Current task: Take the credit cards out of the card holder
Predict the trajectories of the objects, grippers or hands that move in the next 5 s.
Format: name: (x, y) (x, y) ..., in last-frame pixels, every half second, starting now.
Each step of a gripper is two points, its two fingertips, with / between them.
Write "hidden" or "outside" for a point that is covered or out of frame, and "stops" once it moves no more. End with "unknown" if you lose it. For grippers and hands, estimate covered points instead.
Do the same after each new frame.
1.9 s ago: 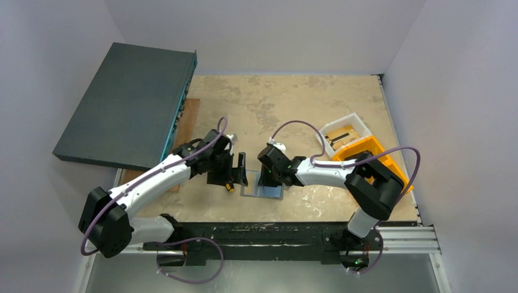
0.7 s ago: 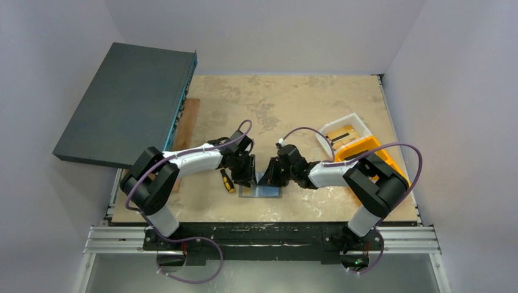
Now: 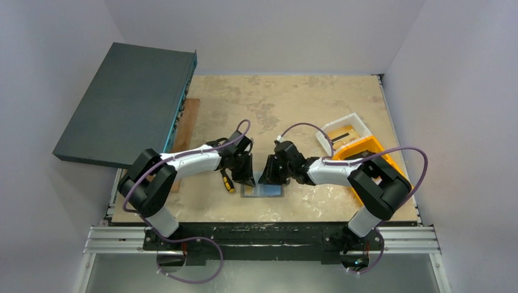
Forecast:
grey card holder with blue sleeves: (262, 185) (267, 184) (271, 183) stops
gold credit card with black stripe: (251, 184) (257, 185) (262, 185) stops
robot's left gripper: (255, 185)/(255, 185) (260, 183)/(260, 183) (275, 179)/(276, 179) (282, 179)/(287, 178) (278, 179)/(289, 178) (257, 179)/(266, 178) (256, 182)/(262, 181) (257, 181)/(261, 180) (259, 181)/(261, 181) (259, 184)/(261, 184) (261, 185)/(261, 185)
robot's right gripper: (260, 181)/(262, 181) (265, 169)/(272, 170) (282, 160)/(295, 164) (287, 164)/(300, 167) (285, 165)/(298, 168) (264, 166)/(273, 167) (261, 170)/(267, 170) (275, 173)/(280, 174) (274, 180)/(279, 182) (272, 182)/(277, 183) (267, 182)/(271, 184)

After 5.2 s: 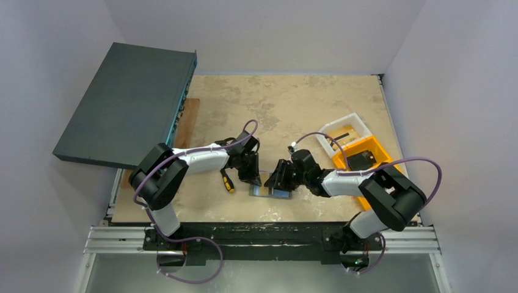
gold credit card with black stripe: (265, 185) (265, 185) (265, 185) (267, 185) (269, 185) (272, 184) (277, 183) (285, 179) (289, 173) (309, 147) (330, 134)
robot's left gripper: (261, 185)/(261, 185) (261, 185)/(261, 185) (261, 185)/(261, 185) (260, 185)/(260, 185) (260, 185)/(260, 185) (260, 185)/(260, 185) (260, 185)/(260, 185) (260, 184)/(260, 184) (253, 171)/(269, 170) (243, 169)/(261, 170) (239, 169)/(257, 172)
robot's right gripper: (265, 185)/(269, 186) (268, 186)/(271, 189) (271, 187)/(273, 188) (272, 187)/(272, 187) (276, 187)/(276, 187) (273, 184)/(274, 185) (281, 182)/(281, 182) (287, 180)/(287, 180) (289, 174)/(289, 174) (305, 149)/(305, 149) (341, 132)/(341, 132)

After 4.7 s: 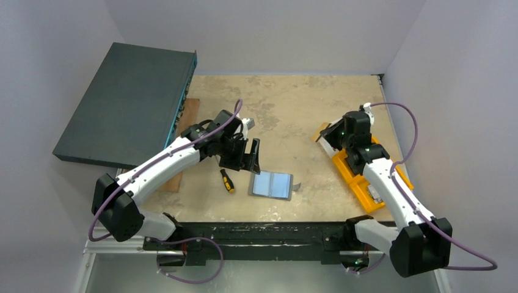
gold credit card with black stripe: (321, 132) (337, 136) (337, 137) (336, 137) (338, 138) stops
robot's left gripper: (241, 170)/(259, 172) (239, 169)/(257, 172) (237, 169)/(255, 172) (237, 169)/(254, 172) (237, 170)/(255, 173) (234, 169)/(253, 170) (241, 176)/(252, 174) (244, 182)/(253, 180) (246, 185)/(255, 184) (251, 189)/(258, 188) (257, 184)/(259, 183)
robot's right gripper: (323, 132)/(323, 132) (346, 131)/(346, 131) (341, 131)/(341, 131) (339, 128)/(340, 131) (337, 128)/(342, 135) (313, 131)/(323, 139) (282, 158)/(293, 162) (284, 169)/(294, 173) (288, 177)/(299, 180) (287, 179)/(297, 181) (283, 178)/(292, 179)

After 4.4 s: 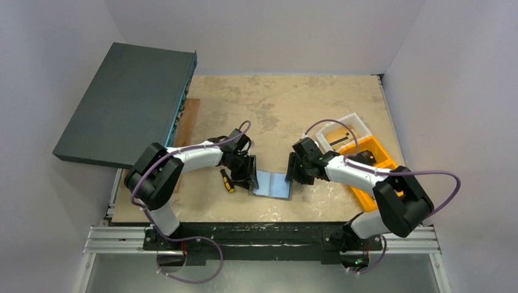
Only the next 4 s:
robot's left gripper: (251, 189)/(258, 187) (257, 184)/(259, 184) (262, 181)/(266, 180) (264, 181)/(271, 180) (267, 183)/(275, 181) (270, 186)/(283, 181) (271, 185)/(285, 179) (269, 177)/(286, 173) (255, 160)/(275, 158)
robot's right gripper: (287, 180)/(297, 182) (283, 178)/(292, 180) (273, 175)/(281, 177) (274, 178)/(283, 181) (285, 174)/(293, 178) (288, 174)/(296, 178) (289, 175)/(296, 178) (291, 176)/(295, 178) (288, 166)/(292, 168)

